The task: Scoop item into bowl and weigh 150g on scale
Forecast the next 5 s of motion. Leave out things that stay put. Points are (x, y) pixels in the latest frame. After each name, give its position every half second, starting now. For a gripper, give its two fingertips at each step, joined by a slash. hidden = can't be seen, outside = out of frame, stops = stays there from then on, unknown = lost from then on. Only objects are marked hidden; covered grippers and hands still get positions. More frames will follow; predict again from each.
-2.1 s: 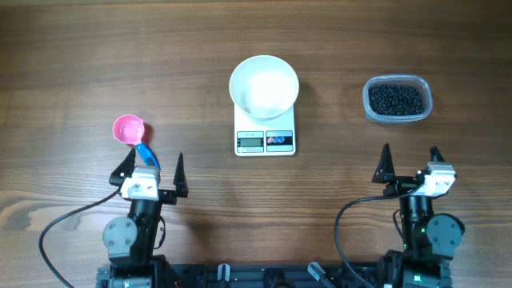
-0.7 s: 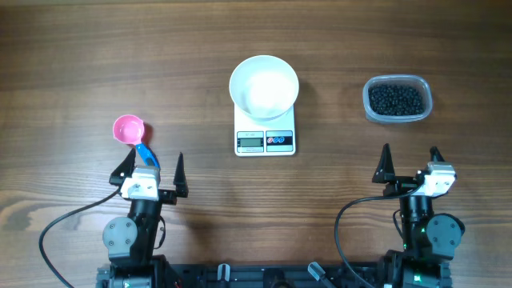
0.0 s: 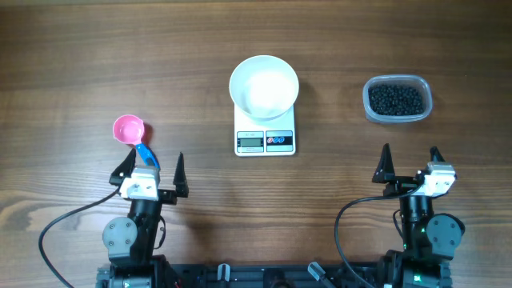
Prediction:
pink scoop with blue handle: (134, 139) (134, 139) (134, 139) (134, 139) (134, 139) (134, 139) (135, 139) (135, 130) (136, 108) (147, 77) (189, 69)
robot's left gripper: (136, 150)/(180, 154) (139, 138)/(181, 140) (123, 94)/(163, 88) (122, 90)/(162, 83) (87, 100)/(125, 86) (93, 127)/(124, 115) (106, 135)/(127, 127) (118, 133)/(124, 130) (124, 119)/(124, 119) (138, 71)/(138, 71) (183, 68)/(184, 68)
robot's right gripper: (386, 145)/(431, 148) (386, 145)/(431, 148) (386, 145)/(431, 148) (386, 145)/(431, 148) (386, 145)/(431, 148) (386, 145)/(431, 148) (386, 145)/(431, 148) (386, 145)/(431, 148) (386, 145)/(431, 148) (386, 145)/(431, 148) (374, 146)/(409, 143)

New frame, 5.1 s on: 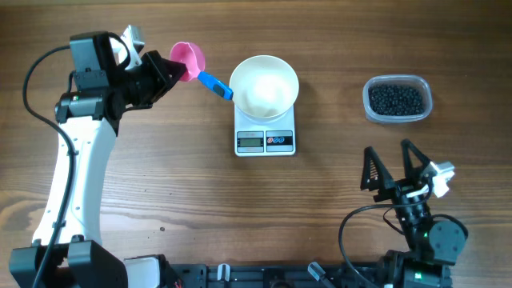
pink scoop with blue handle: (198, 68) (204, 68) (208, 65) (220, 68) (233, 73) (236, 75) stops
robot's left gripper: (184, 68)/(184, 68) (193, 68)/(194, 68) (191, 67)/(191, 67) (206, 72)/(206, 72) (216, 76)/(216, 76) (225, 83)/(225, 83) stops
robot's right gripper: (368, 148)/(402, 140) (357, 102)/(373, 88) (274, 96)/(285, 93) (260, 91)/(273, 92) (259, 76)/(280, 78) (248, 80)/(263, 82) (251, 81)/(256, 81) stops

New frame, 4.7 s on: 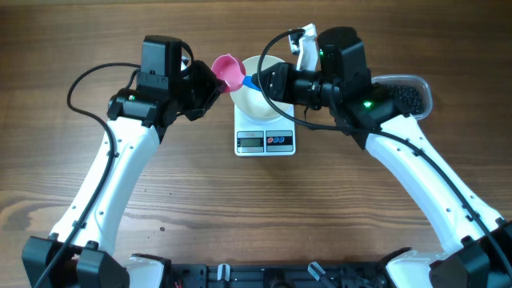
pink scoop with blue handle: (238, 76) (237, 74) (239, 75) (249, 74) (277, 76) (322, 75) (341, 74) stops
robot's left gripper: (223, 84)/(224, 84) (223, 84)/(223, 84) (223, 84)/(223, 84) (212, 96)/(231, 69) (208, 93)/(237, 72) (237, 118)/(237, 118) (270, 147)/(270, 147) (276, 140)/(276, 140) (275, 137)/(275, 137) (277, 135)/(277, 135) (270, 134)/(270, 134)
robot's right gripper: (254, 79)/(259, 80) (254, 80)/(258, 81) (255, 81)/(256, 81) (267, 76)/(268, 77) (292, 81)/(293, 82) (350, 78)/(351, 79) (355, 80)/(356, 81) stops

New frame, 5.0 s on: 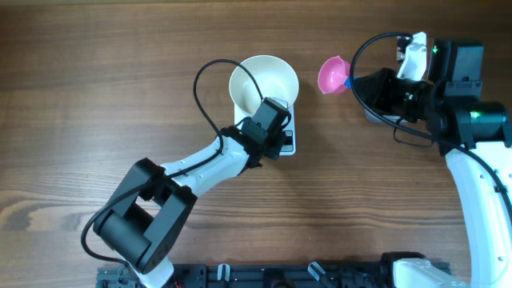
robot's left gripper: (270, 134)/(270, 134) (270, 136)/(270, 136) (271, 137)/(271, 137) (271, 138)/(271, 138) (273, 139)/(273, 139) (266, 142)/(266, 142) (224, 128)/(224, 128) (224, 130)/(224, 130) (205, 120)/(241, 139) stops

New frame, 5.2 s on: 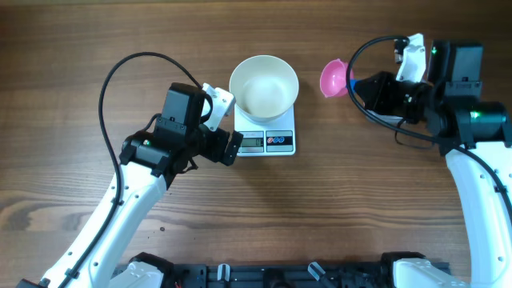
pink scoop with blue handle: (344, 81) (352, 84) (367, 79) (411, 72) (423, 88) (423, 93) (419, 96) (415, 98) (407, 100) (403, 99) (401, 99)
robot's right gripper: (357, 87)/(358, 87) (365, 89)/(367, 89) (375, 84)/(376, 84) (436, 70)/(438, 71) (435, 92)/(437, 92) (428, 93)/(430, 93) (420, 87)/(422, 87) (414, 92)/(415, 92) (397, 100)/(398, 100) stops

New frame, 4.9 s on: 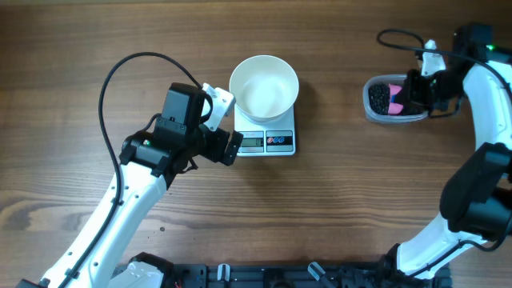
pink scoop with blue handle: (401, 98) (402, 100) (406, 101) (409, 101) (408, 96) (392, 79) (341, 65) (295, 71) (288, 75) (289, 73) (284, 68)
robot's right gripper: (395, 101)/(397, 101) (405, 103)/(406, 104) (416, 104)/(416, 105) (426, 106)/(427, 107) (424, 103)/(424, 103) (412, 87)/(412, 88) (356, 66)/(357, 67) (307, 75)/(308, 75) (298, 75)/(300, 75) (295, 78)/(296, 78) (291, 73)/(293, 72)

